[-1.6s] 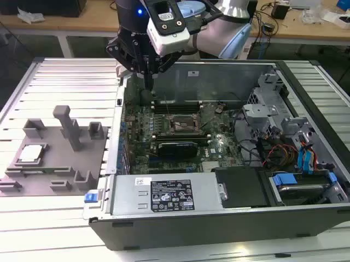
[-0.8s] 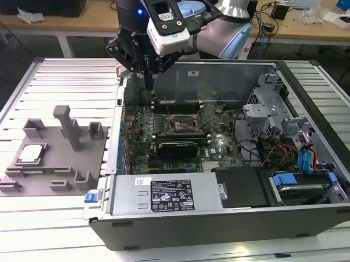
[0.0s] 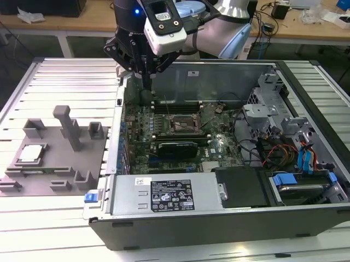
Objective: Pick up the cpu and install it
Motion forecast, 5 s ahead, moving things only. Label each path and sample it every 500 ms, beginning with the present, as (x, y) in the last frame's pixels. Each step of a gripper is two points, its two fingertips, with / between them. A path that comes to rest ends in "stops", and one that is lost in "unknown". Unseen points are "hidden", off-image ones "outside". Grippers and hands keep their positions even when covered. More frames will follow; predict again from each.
gripper: (149, 89)/(149, 89) (146, 89)/(146, 89) (145, 89)/(144, 89) (142, 89)/(142, 89) (140, 90)/(139, 90) (135, 90)/(135, 90) (130, 90)/(130, 90) (126, 90)/(125, 90) (120, 90)/(120, 90) (113, 90)/(113, 90) (107, 90)/(106, 90)

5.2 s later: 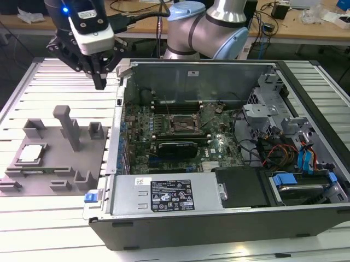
gripper: (103, 90)/(103, 90) (97, 90)/(97, 90) (88, 90)/(88, 90) (80, 91)/(80, 91) (69, 91)/(69, 91) (60, 91)/(59, 91) (53, 91)/(53, 91) (44, 92)/(44, 92) (41, 97)/(41, 97) (36, 102)/(36, 102) (33, 106)/(33, 106)

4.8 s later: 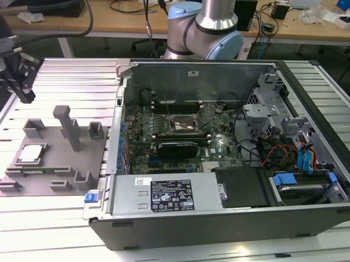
gripper: (33, 105)/(33, 105) (32, 109)/(32, 109) (31, 111)/(30, 111) (31, 114)/(31, 114) (28, 115)/(27, 115) (27, 116)/(27, 116) (27, 117)/(27, 117) stops

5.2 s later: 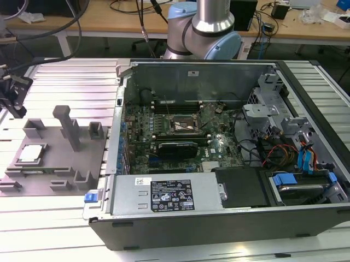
gripper: (25, 119)/(25, 119) (27, 122)/(27, 122) (28, 126)/(27, 126) (28, 130)/(27, 130) (26, 134)/(26, 134) (25, 141)/(25, 141) (27, 144)/(26, 144) (30, 148)/(29, 148) (31, 151)/(30, 151) stops

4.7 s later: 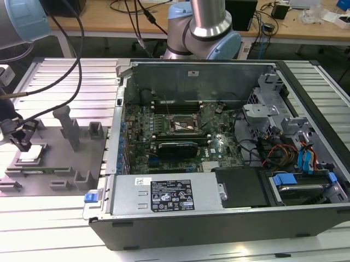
gripper: (31, 151)/(30, 151) (35, 151)/(26, 151) (40, 151)/(21, 151) (40, 151)/(21, 151) (40, 151)/(21, 151) (40, 151)/(21, 151) (41, 153)/(23, 153) (43, 154)/(25, 154) (43, 154)/(25, 154) (45, 154)/(22, 154) (46, 155)/(23, 155)

